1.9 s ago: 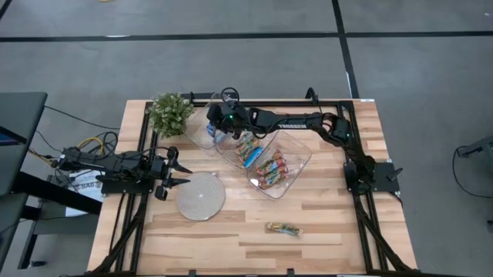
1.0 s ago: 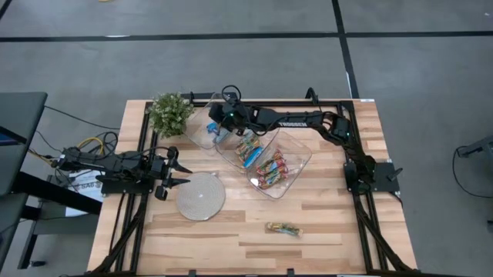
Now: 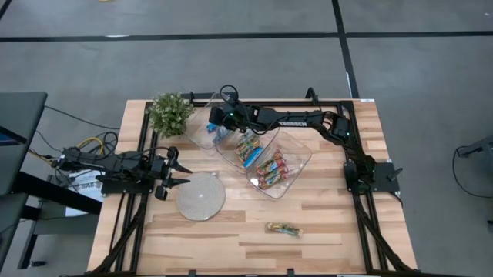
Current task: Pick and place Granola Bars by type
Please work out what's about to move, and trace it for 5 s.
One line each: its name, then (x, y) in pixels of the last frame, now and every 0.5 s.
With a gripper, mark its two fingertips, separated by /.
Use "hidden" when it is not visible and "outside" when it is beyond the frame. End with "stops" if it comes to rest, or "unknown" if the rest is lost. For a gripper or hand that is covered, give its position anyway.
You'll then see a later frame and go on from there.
robot's right gripper: (213, 121)/(219, 123) (206, 119)/(212, 121) (203, 142)/(207, 140) (237, 177)/(236, 170) (275, 201)/(273, 193) (293, 218)/(292, 210) (297, 233)/(295, 225) (292, 238)/(290, 224) (289, 234)/(287, 220) (285, 235)/(284, 222) (283, 234)/(283, 223)

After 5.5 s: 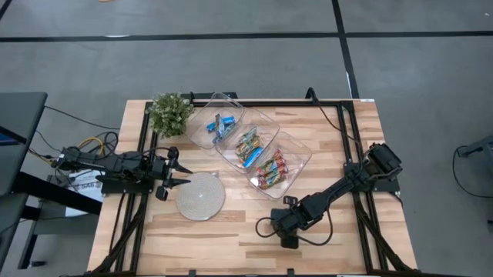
green and gold granola bar: hidden (271, 244) (253, 246) (234, 231) (219, 188) (221, 145) (251, 143) stops
robot's right gripper: (283, 230)/(283, 226) (276, 243)/(276, 240) (250, 250)/(250, 248) (229, 231)/(229, 229) (215, 190)/(216, 189) (222, 144)/(223, 145) (254, 135)/(256, 136) (255, 138)/(257, 139) (253, 137)/(257, 139) (251, 139)/(258, 141) (241, 168)/(244, 162)

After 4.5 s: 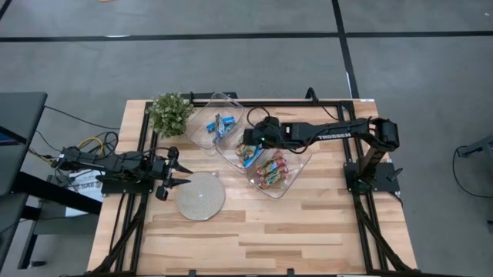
robot's right gripper: (251, 139)/(258, 141) (241, 168)/(244, 162) (277, 204)/(275, 196) (304, 209)/(300, 201) (315, 204)/(310, 197) (317, 197)/(313, 190) (319, 195)/(315, 187) (316, 191)/(313, 183) stops

